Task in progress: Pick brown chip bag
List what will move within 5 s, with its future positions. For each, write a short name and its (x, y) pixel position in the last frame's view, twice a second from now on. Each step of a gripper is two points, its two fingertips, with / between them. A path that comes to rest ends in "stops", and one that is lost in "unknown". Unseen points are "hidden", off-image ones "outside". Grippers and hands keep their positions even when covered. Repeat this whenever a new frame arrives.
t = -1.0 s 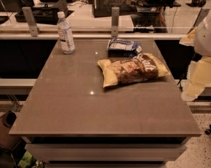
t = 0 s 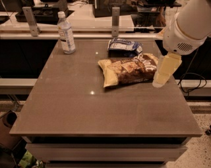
robot gripper: (158, 85)/(157, 36) (145, 84)/(146, 42) (133, 83)/(135, 48) (125, 83)/(128, 52) (128, 83)/(130, 55) (130, 83)/(132, 58) (131, 82)/(133, 60) (130, 81)/(133, 62) (131, 80)/(133, 62) (131, 79)/(133, 63) (131, 79)/(133, 63)

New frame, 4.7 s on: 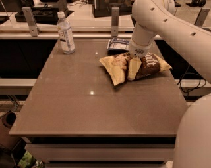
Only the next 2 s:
brown chip bag: (134, 67) (134, 66) (135, 59) (137, 50) (139, 44)
robot gripper: (131, 79)/(133, 63) (131, 78)/(133, 63) (132, 70)/(134, 55) (134, 60)/(136, 46) (135, 54)/(137, 40)

